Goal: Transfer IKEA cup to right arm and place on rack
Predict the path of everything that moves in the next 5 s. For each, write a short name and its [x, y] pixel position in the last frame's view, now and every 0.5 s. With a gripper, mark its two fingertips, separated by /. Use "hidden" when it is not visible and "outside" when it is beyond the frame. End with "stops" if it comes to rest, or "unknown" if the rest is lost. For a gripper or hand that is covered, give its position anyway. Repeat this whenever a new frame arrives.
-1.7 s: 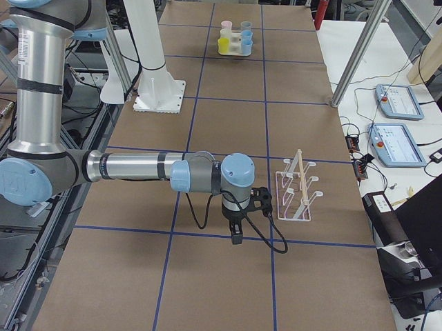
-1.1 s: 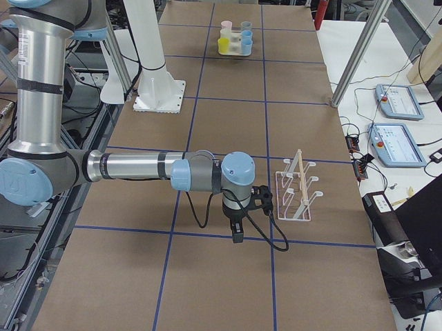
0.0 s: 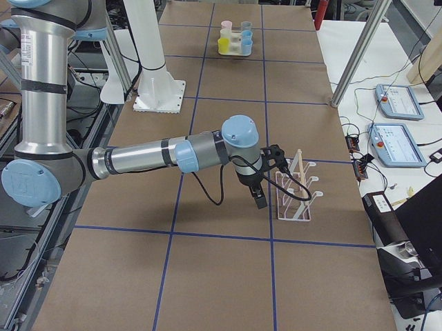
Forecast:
grey cup: [246, 28] [246, 28] [246, 28] [246, 28] [246, 28] [246, 28] [246, 28] [246, 28] [246, 28] [252, 21] [259, 6]
robot's left gripper: outside outside outside outside/[256, 4] [258, 8]/[252, 14] [255, 15]/[249, 21] [252, 21]/[249, 24] [251, 22]/[249, 24] [250, 24]/[250, 24] [256, 13]/[256, 13] outside
robot's right gripper: [252, 183]/[261, 205] [258, 167]/[266, 189] [258, 148]/[268, 167] [252, 130]/[258, 147] [247, 123]/[252, 140] [247, 123]/[251, 140] [247, 123]/[251, 140] [247, 123]/[251, 140] [247, 123]/[251, 140] [249, 118]/[254, 135] [257, 99]/[267, 114]

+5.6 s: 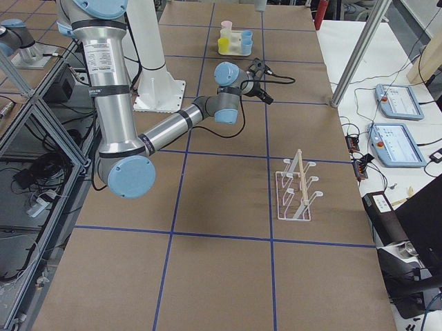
grey cup: [260, 3] [257, 13] [254, 24] [250, 34] [246, 38] [243, 42] stops
robot's left gripper: outside [259, 10]/[259, 10] [254, 27]/[254, 27] [248, 32]/[248, 32] [244, 36]/[244, 36] [240, 40]/[240, 40] stops
robot's right gripper: [258, 88]/[271, 100] [252, 73]/[266, 81] [241, 52]/[255, 56] [236, 53]/[249, 54] [236, 53]/[248, 55] [236, 53]/[248, 54] [235, 53]/[248, 54] [235, 54]/[248, 54] [234, 53]/[247, 53] [235, 52]/[247, 52] [238, 52]/[248, 51]

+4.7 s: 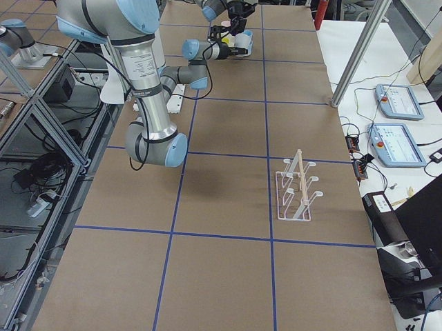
grey cup: [242, 44] [243, 44] [248, 49] [264, 65] [279, 82] [296, 102] [310, 124] [318, 141] [319, 152] [320, 164] [320, 168]
robot's left gripper: [240, 43]/[240, 43] [238, 43]/[241, 42] [239, 38]/[247, 31] [247, 28]/[251, 22] [251, 22]/[250, 20] stops
robot's right gripper: [237, 52]/[247, 52] [239, 51]/[248, 51] [240, 52]/[249, 52] [248, 63]/[257, 63] [270, 87]/[279, 85] [291, 112]/[303, 104] [309, 133]/[323, 121] [317, 151]/[330, 139] [320, 164]/[332, 152] [320, 171]/[332, 160] [319, 174]/[332, 163]

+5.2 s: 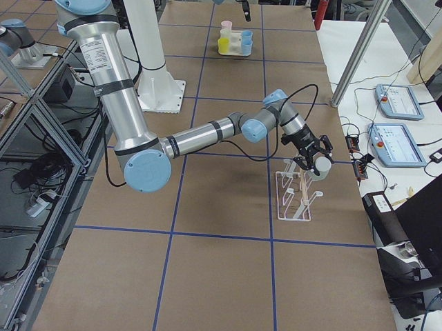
grey cup: [320, 168] [320, 172] [320, 176] [317, 180] [313, 183] stops
robot's left gripper: [250, 21]/[248, 20] [250, 21]/[249, 20] [250, 21]/[249, 20] [250, 21]/[249, 20] [250, 22]/[249, 21] [250, 22]/[249, 20] [253, 13]/[250, 15] [255, 4]/[249, 9] [252, 4]/[247, 10] [249, 12]/[244, 19] [250, 22]/[246, 28]
robot's right gripper: [319, 175]/[331, 164] [320, 183]/[332, 173] [321, 184]/[332, 174] [318, 185]/[330, 174] [315, 186]/[331, 172] [315, 180]/[332, 164] [304, 158]/[324, 146] [280, 129]/[299, 129] [264, 112]/[276, 123] [257, 108]/[268, 121] [257, 107]/[268, 120]

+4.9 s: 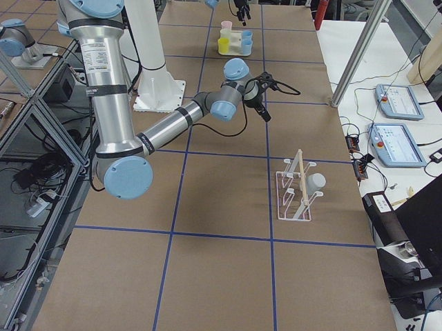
light blue cup: [247, 37] [247, 37] [247, 37] [247, 33] [248, 25] [248, 17] [248, 11] [247, 6] [246, 14] [244, 23] [244, 29]
robot's left gripper: [250, 19]/[245, 25] [251, 26]/[247, 31] [252, 30]/[250, 33] [251, 31]/[250, 32] [250, 29]/[250, 29] [255, 12]/[255, 12] [250, 1]/[250, 1] [248, 1]/[248, 1] [248, 12]/[248, 11] [244, 24]/[244, 24] [243, 28]/[243, 28]
robot's right gripper: [257, 107]/[268, 120] [257, 107]/[268, 120] [257, 107]/[268, 120] [257, 107]/[268, 120] [257, 104]/[269, 116] [260, 88]/[273, 99] [254, 77]/[268, 85] [246, 60]/[261, 65] [242, 53]/[257, 55] [238, 48]/[254, 49] [236, 46]/[252, 47]

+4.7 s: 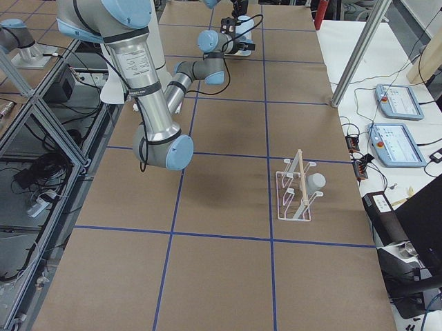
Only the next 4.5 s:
light blue cup: [244, 28] [244, 30] [245, 32] [245, 35] [244, 36] [248, 40] [253, 46] [258, 51] [269, 72] [281, 95]
robot's right gripper: [237, 47]/[253, 48] [236, 45]/[252, 46] [235, 45]/[251, 45] [235, 44]/[251, 45] [237, 44]/[250, 45] [238, 44]/[249, 45] [239, 45]/[250, 46] [251, 58]/[262, 58] [266, 82]/[278, 80] [280, 105]/[291, 97]

